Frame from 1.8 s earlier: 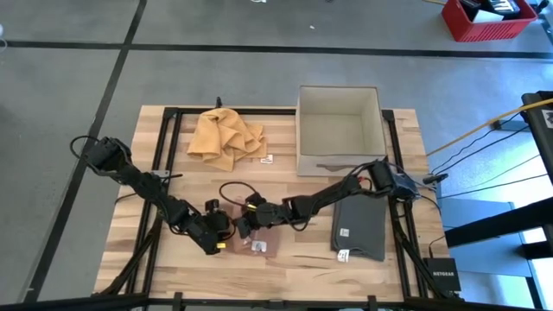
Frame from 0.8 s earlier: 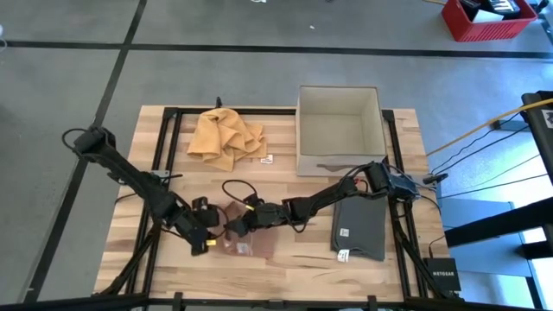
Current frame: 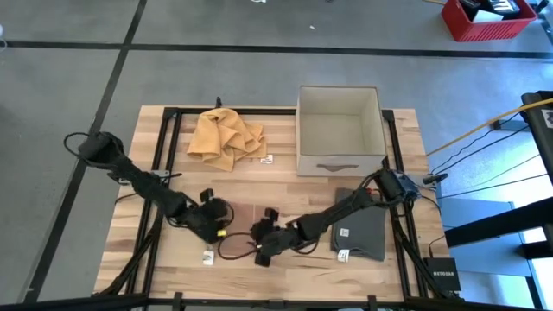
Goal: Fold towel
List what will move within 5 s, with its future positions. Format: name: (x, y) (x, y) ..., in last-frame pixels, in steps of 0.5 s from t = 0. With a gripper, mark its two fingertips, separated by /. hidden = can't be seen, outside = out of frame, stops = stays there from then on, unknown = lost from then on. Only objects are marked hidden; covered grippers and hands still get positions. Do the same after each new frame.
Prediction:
dusty pink towel: (240, 230) (239, 231) (237, 231) (242, 232) (248, 233) (256, 233) (267, 233) (277, 234) stops
robot's left gripper: (227, 213)/(229, 221) (213, 218)/(215, 226) (222, 211)/(224, 219) (224, 218)/(226, 225) (231, 228)/(232, 236) (227, 224)/(228, 233) (235, 242)/(236, 250) (235, 239)/(235, 248) (243, 226)/(244, 235) (255, 211)/(258, 219) (251, 219)/(252, 228)
robot's right gripper: (247, 242)/(250, 231) (263, 240)/(265, 229) (240, 245)/(243, 233) (261, 249)/(262, 237) (258, 246)/(259, 234) (255, 250)/(256, 239) (284, 243)/(282, 232) (267, 245)/(267, 233) (280, 258)/(279, 246) (289, 265)/(288, 252) (284, 261)/(283, 249)

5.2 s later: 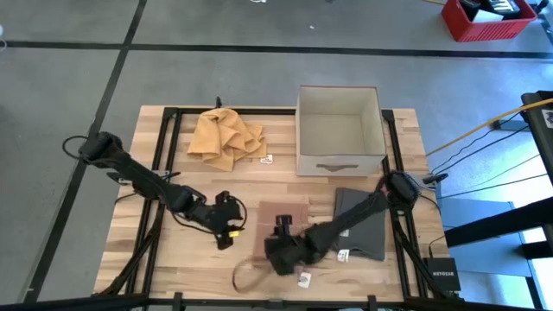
dusty pink towel: (281, 235) (290, 226) (313, 218) stops
orange towel: (226, 138) (226, 138) (226, 138) (226, 138) (226, 138) (226, 138) (236, 146) (244, 162) (241, 187) stops
robot's left gripper: (243, 220)/(244, 229) (240, 220)/(241, 229) (235, 221)/(236, 230) (222, 163)/(227, 171) (208, 146)/(211, 153) (205, 145)/(209, 152) (219, 148)/(219, 149) (230, 168)/(230, 168) (228, 191)/(228, 191) (226, 199)/(226, 200) (225, 204)/(225, 204)
robot's right gripper: (270, 248)/(270, 235) (291, 238)/(290, 227) (315, 227)/(315, 216) (289, 242)/(292, 229) (289, 246)/(291, 234) (289, 245)/(291, 233) (288, 243)/(291, 231) (277, 219)/(280, 206) (263, 212)/(264, 199) (270, 193)/(271, 186) (273, 208)/(274, 195)

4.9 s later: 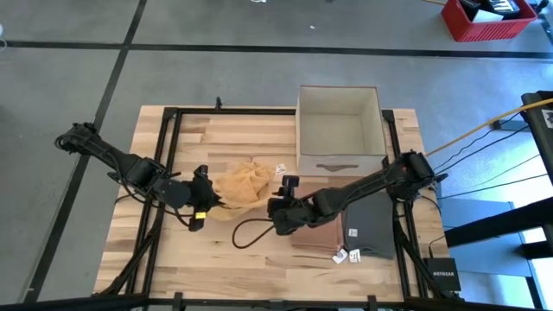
orange towel: (240, 189) (242, 191) (243, 193) (245, 195) (245, 196) (246, 197) (246, 197) (245, 197) (242, 204) (236, 215) (230, 226)
robot's left gripper: (225, 203)/(225, 203) (225, 206)/(225, 207) (223, 206)/(223, 206) (225, 201)/(225, 201) (228, 205)/(229, 215) (247, 207)/(247, 219) (266, 207)/(266, 218) (268, 211)/(268, 217) (254, 221)/(254, 222) (216, 265)/(215, 265) (202, 278)/(202, 278)
robot's right gripper: (271, 204)/(273, 194) (272, 207)/(273, 198) (270, 196)/(270, 195) (270, 188)/(271, 188) (278, 192)/(278, 192) (266, 208)/(266, 208) (267, 207)/(267, 206) (264, 211)/(264, 210) (270, 213)/(271, 207) (279, 224)/(278, 216) (266, 211)/(265, 203)

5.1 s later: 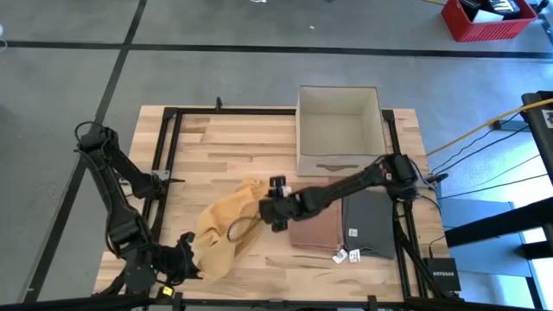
orange towel: (229, 226) (229, 227) (229, 227) (235, 210) (241, 178) (235, 153) (228, 148) (233, 161) (232, 203) (232, 245) (226, 200)
robot's left gripper: (202, 277)/(202, 278) (200, 278)/(200, 279) (200, 278)/(200, 279) (201, 247)/(201, 247) (178, 176)/(178, 177) (160, 148)/(160, 148) (118, 90)/(118, 90) (153, 120)/(153, 121) (169, 216)/(169, 217) (144, 254)/(144, 255) (126, 165)/(126, 166)
robot's right gripper: (265, 203)/(265, 196) (264, 197)/(262, 190) (264, 193)/(264, 193) (279, 174)/(279, 173) (304, 120)/(304, 120) (312, 109)/(312, 109) (333, 53)/(333, 53) (323, 87)/(323, 87) (305, 197)/(305, 197) (322, 218)/(322, 218) (330, 114)/(330, 114)

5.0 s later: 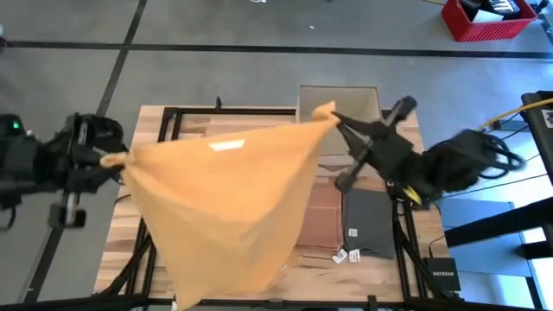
orange towel: (226, 200) (214, 192) (218, 211) (221, 232) stops
robot's left gripper: (126, 165)/(126, 166) (142, 151)/(143, 151) (161, 181)/(161, 181) (190, 247)/(190, 247) (193, 253)/(193, 253) (184, 251)/(187, 259) (194, 237)/(199, 247) (198, 222)/(201, 231) (197, 226)/(197, 234) (193, 238)/(193, 246) (193, 240)/(194, 247)
robot's right gripper: (330, 114)/(330, 114) (296, 108)/(296, 108) (282, 154)/(282, 154) (292, 208)/(292, 208) (304, 208)/(304, 207) (302, 209)/(302, 209) (302, 209)/(302, 209) (299, 211)/(299, 210) stops

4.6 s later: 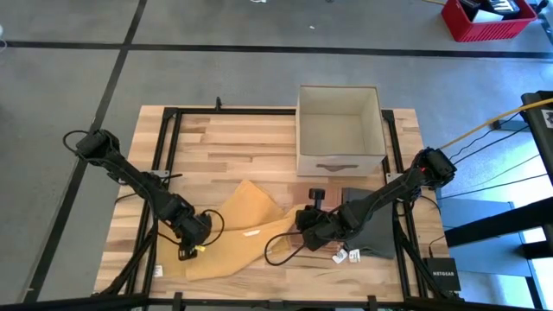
orange towel: (223, 234) (225, 233) (227, 231) (232, 222) (236, 205) (230, 184) (228, 176) (233, 188) (229, 168) (234, 187) (240, 209)
robot's left gripper: (192, 239)/(193, 247) (196, 243)/(196, 249) (200, 252)/(200, 253) (198, 246)/(198, 247) (170, 203)/(170, 204) (155, 154)/(155, 155) (140, 154)/(141, 156) (127, 177)/(127, 178) (132, 119)/(132, 120) (132, 191)/(132, 193) (128, 231)/(128, 233)
robot's right gripper: (298, 212)/(298, 212) (298, 212)/(298, 212) (298, 213)/(298, 213) (300, 186)/(300, 186) (324, 143)/(324, 142) (313, 109)/(313, 108) (320, 121)/(320, 120) (329, 127)/(329, 127) (329, 78)/(329, 78) (326, 136)/(326, 135) (352, 156)/(352, 155)

